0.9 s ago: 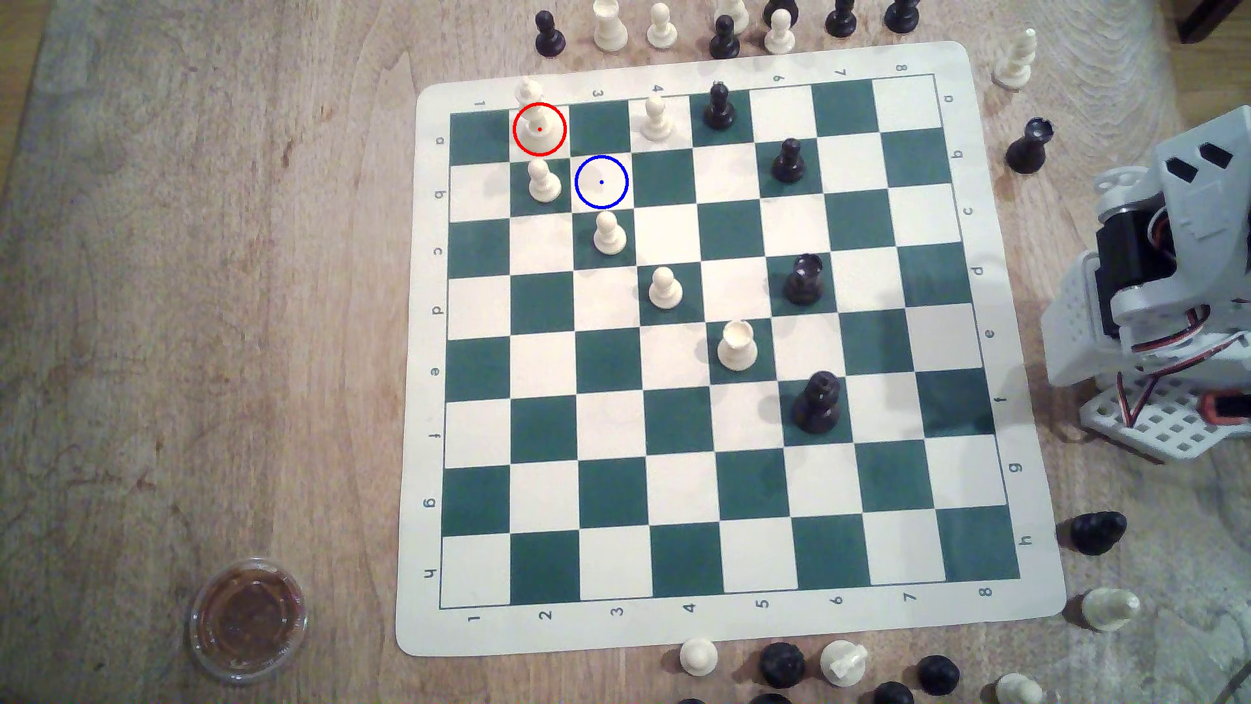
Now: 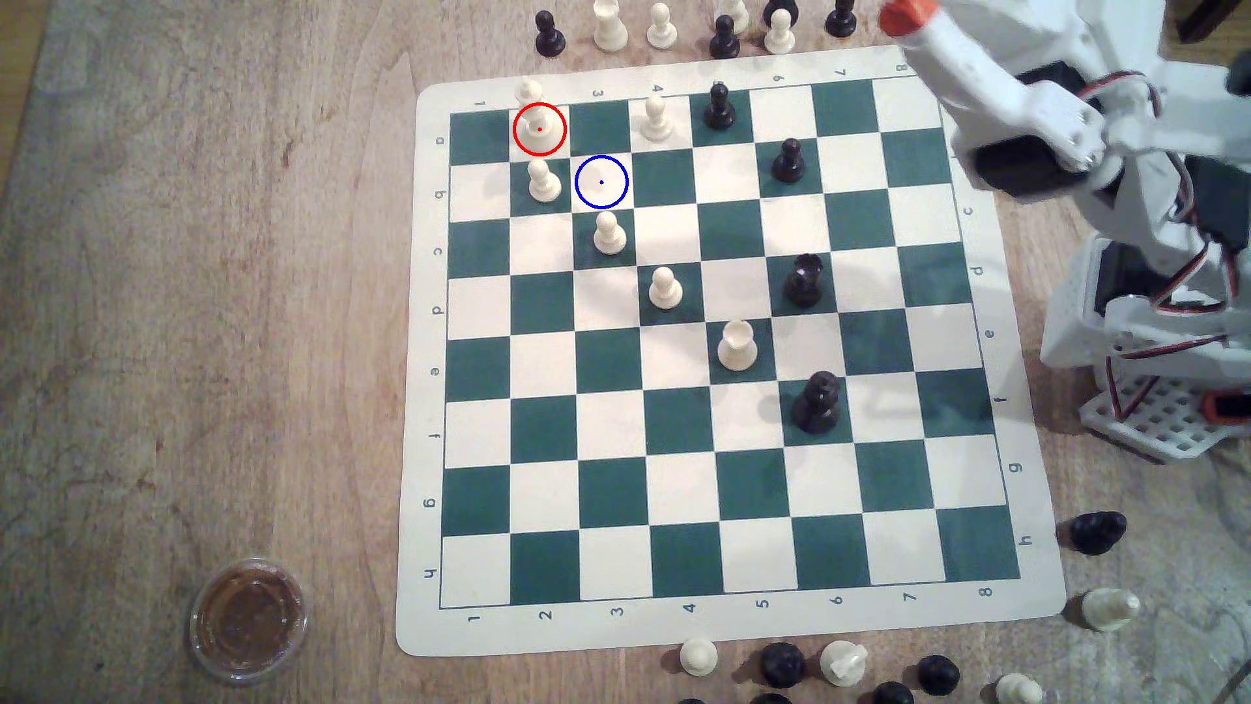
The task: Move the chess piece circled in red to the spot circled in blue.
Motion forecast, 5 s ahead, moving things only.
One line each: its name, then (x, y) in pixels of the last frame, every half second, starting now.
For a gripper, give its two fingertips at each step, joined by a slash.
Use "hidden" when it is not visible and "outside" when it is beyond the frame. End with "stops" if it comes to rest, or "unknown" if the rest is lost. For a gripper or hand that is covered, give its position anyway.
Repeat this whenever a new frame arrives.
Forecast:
gripper: (803, 25)/(804, 25) (670, 120)/(670, 119) (626, 97)/(635, 76) (581, 103)/(596, 72) (566, 118)/(582, 89) (556, 121)/(572, 89) (544, 122)/(561, 92) (530, 119)/(546, 91) (514, 127)/(527, 103) (517, 123)/(524, 111) (531, 68)/(539, 55)

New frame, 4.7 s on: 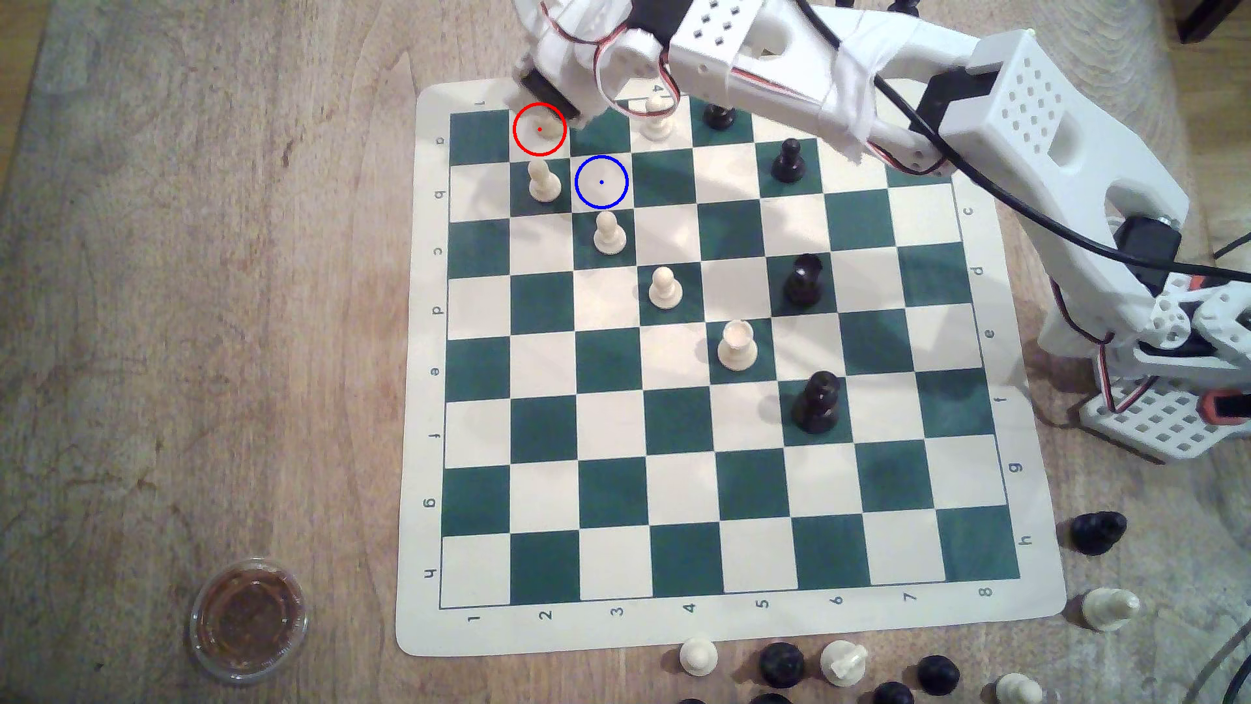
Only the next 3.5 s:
white chess king: (536, 111) (563, 114) (586, 120) (593, 146) (598, 166) stops
gripper: (524, 108)/(531, 95) (525, 35)/(533, 22) (578, 137)/(584, 123) (572, 148)/(579, 133) (582, 170)/(588, 157) (583, 175)/(589, 162) (587, 166)/(603, 133) (623, 174)/(642, 134)

